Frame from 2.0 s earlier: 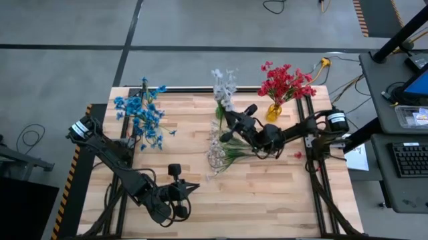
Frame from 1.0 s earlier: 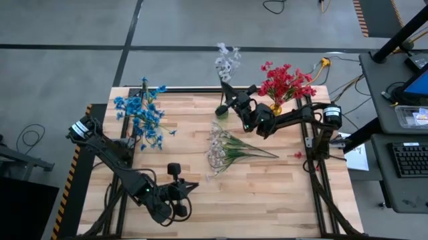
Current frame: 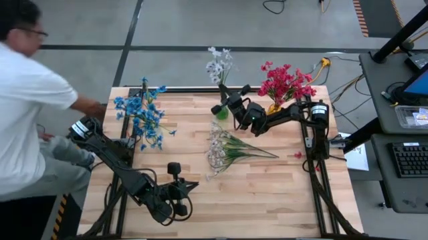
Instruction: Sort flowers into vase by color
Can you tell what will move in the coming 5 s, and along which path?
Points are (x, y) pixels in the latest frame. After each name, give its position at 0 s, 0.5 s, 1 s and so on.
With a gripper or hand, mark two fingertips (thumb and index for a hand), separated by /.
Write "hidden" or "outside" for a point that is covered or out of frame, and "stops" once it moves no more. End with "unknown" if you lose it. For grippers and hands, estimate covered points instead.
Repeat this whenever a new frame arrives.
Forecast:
white flower bunch: (219, 69) (220, 69) (220, 69) (219, 71) (217, 73) (215, 75) (212, 79) stops
hand on the left: (49, 141)/(54, 136) (51, 133)/(56, 130) (49, 135)/(54, 133) (49, 135)/(54, 132) (48, 134)/(54, 131) (49, 133)/(54, 130) (51, 130)/(57, 127) outside outside outside outside
hand on the right: (112, 113)/(116, 119) (116, 109)/(120, 115) (117, 110)/(121, 115) (117, 110)/(121, 115) (117, 110)/(121, 115) (116, 111)/(120, 116) (106, 120)/(110, 125) (75, 145)/(79, 150) outside outside outside
robot's right gripper: (219, 83)/(219, 83) (219, 83)/(219, 83) (219, 83)/(219, 83) (218, 85)/(218, 85) (217, 86)/(217, 86) (216, 89)/(216, 88) (214, 92)/(219, 88) (213, 99)/(222, 92) (215, 113)/(224, 106) (211, 153)/(217, 144) (242, 166)/(243, 155)

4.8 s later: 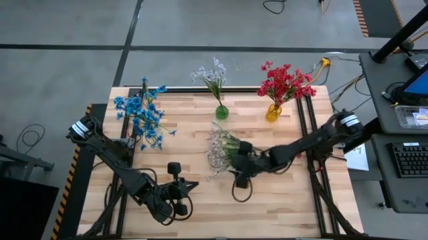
white flower bunch: (227, 157) (227, 157) (227, 157) (226, 153) (223, 145) (224, 118) (226, 91) (227, 74) stops
robot's right gripper: (226, 169)/(227, 158) (246, 161)/(247, 151) (244, 158)/(245, 151) (243, 156)/(243, 155) (237, 150)/(238, 150) (233, 121)/(233, 121) (225, 95)/(225, 95) (223, 86)/(224, 86) stops

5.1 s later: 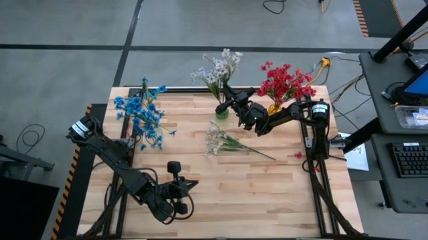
white flower bunch: (225, 73) (223, 71) (218, 70) (220, 85) (223, 128) (225, 170) (226, 178) (225, 176) (243, 175) (267, 173) (267, 173)
robot's left gripper: (198, 181)/(198, 181) (198, 181)/(198, 181) (198, 181)/(198, 181) (200, 182)/(200, 182) (222, 193)/(221, 196) (245, 182)/(246, 193) (254, 176)/(255, 187) (256, 177)/(256, 182) (254, 177)/(254, 177) (239, 170)/(239, 170) (236, 167)/(236, 167)
robot's right gripper: (223, 85)/(224, 85) (222, 86)/(226, 84) (223, 85)/(224, 85) (223, 94)/(223, 94) (260, 168)/(260, 167) (243, 181)/(243, 180) (242, 180)/(242, 179) (241, 176)/(241, 175) (244, 177)/(245, 171) (252, 171)/(257, 160) (247, 174)/(253, 160)

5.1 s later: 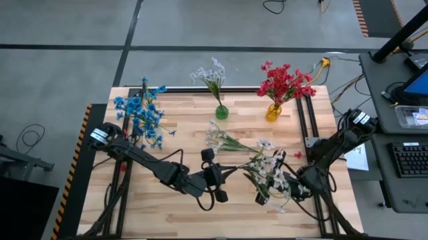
white flower bunch: (267, 173) (264, 170) (262, 155) (238, 112) (229, 93) (227, 88) (224, 87) (221, 88) (216, 89) (210, 93) (206, 101)
robot's left gripper: (236, 167)/(236, 167) (236, 167)/(236, 168) (210, 163)/(213, 172) (197, 165)/(200, 173) (194, 162)/(197, 170) (194, 162)/(197, 169) (194, 161)/(197, 169) (194, 161)/(197, 169) (194, 161)/(197, 169) (194, 161)/(197, 169) (196, 178)/(198, 187)
robot's right gripper: (244, 173)/(250, 159) (242, 162)/(243, 159) (244, 146)/(244, 146) (224, 107)/(225, 106) (221, 98)/(221, 98) (222, 90)/(223, 90) (221, 91)/(221, 91) (220, 92)/(222, 91) (220, 101)/(226, 95) (225, 116)/(232, 107) (232, 137)/(237, 127)

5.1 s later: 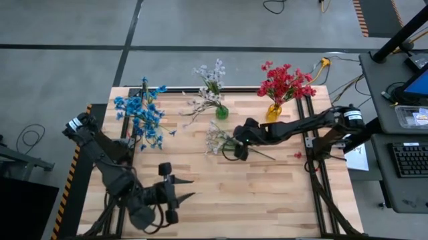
white flower bunch: (226, 142) (226, 142) (224, 143) (220, 144) (219, 156) (231, 175) (238, 184) (245, 192) (250, 199) (250, 196) (253, 183)
robot's left gripper: (194, 181)/(196, 191) (189, 186)/(190, 196) (189, 186)/(190, 196) (188, 186)/(190, 195) (189, 186)/(190, 195) (202, 186)/(203, 195) (235, 189)/(235, 197) (237, 183)/(237, 184) (238, 184)/(238, 191) (241, 178)/(242, 183) (237, 180)/(237, 180)
robot's right gripper: (233, 143)/(237, 133) (240, 150)/(244, 142) (242, 147)/(242, 146) (233, 150)/(233, 150) (224, 158)/(224, 158) (241, 179)/(241, 179) (244, 192)/(244, 192) (244, 191)/(244, 191) (244, 191)/(244, 191) (243, 190)/(243, 189) (238, 177)/(238, 171)

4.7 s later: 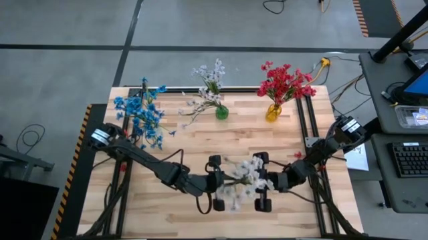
white flower bunch: (245, 182) (258, 183) (257, 181) (259, 172) (254, 154) (244, 125) (234, 97) (228, 79) (229, 77) (226, 78) (223, 81)
robot's left gripper: (240, 181)/(240, 181) (233, 176)/(233, 176) (232, 174)/(232, 174) (231, 173)/(231, 173) (216, 166)/(218, 175) (202, 163)/(205, 171) stops
robot's right gripper: (240, 181)/(240, 181) (236, 179)/(237, 168) (231, 179)/(232, 166) (231, 173)/(231, 173) (231, 153)/(231, 152) (227, 104)/(227, 104) (224, 96)/(225, 96) (224, 96)/(224, 96) (224, 92)/(224, 92) (223, 95)/(223, 94) (222, 97)/(222, 97)

